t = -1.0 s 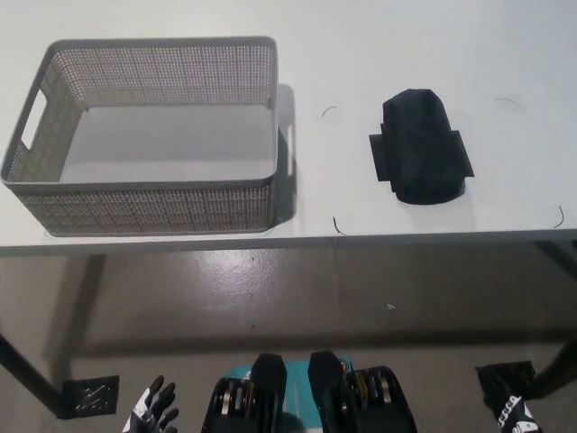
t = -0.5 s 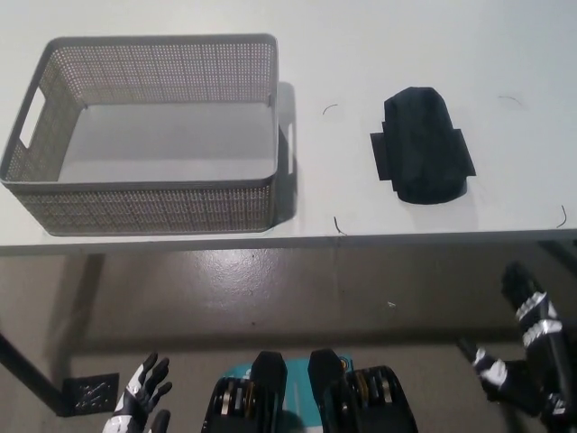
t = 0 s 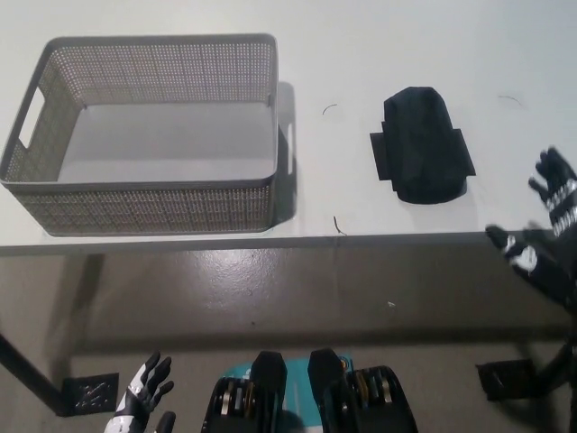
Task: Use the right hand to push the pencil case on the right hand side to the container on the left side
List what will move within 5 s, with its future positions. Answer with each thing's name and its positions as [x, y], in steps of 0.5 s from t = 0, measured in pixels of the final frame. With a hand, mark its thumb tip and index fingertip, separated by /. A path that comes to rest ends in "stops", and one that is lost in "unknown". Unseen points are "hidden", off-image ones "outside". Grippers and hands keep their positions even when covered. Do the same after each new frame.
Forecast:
black pencil case: [424, 145] [424, 145] [424, 145] [424, 145] [423, 145] [406, 147] [352, 153] [307, 160] [291, 162] [314, 151] [318, 153]
left robot hand: [170, 414]/[157, 354] [172, 424]/[160, 361] [175, 431]/[165, 368] [182, 431]/[172, 382] [178, 431]/[164, 376] [174, 431]/[162, 370] [172, 431]/[161, 365] [170, 431]/[160, 360] [167, 431]/[159, 354] [165, 431]/[158, 352] [170, 431]/[161, 353]
right robot hand: [490, 230]/[552, 150] [474, 136]/[536, 72] [450, 78]/[499, 42] [422, 109]/[470, 69] [404, 134]/[451, 98] [381, 132]/[428, 101] [326, 137]/[372, 107] [278, 140]/[319, 115] [263, 140]/[303, 118] [302, 112]/[335, 96] [333, 46]/[365, 30]

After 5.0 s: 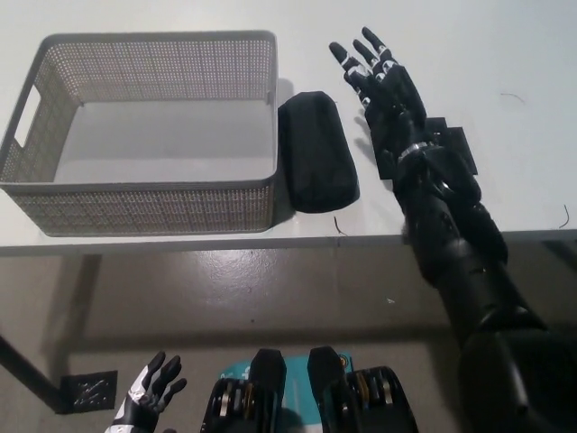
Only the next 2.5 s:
left robot hand: [170, 431]/[161, 353] [170, 428]/[162, 350] [131, 346]/[131, 291] [103, 304]/[107, 252] [100, 314]/[105, 263] [108, 319]/[114, 266]
right robot hand: [333, 46]/[365, 30] [418, 88]/[443, 60] [507, 281]/[543, 230] [500, 357]/[545, 289] [479, 364]/[523, 292] [466, 366]/[512, 293]

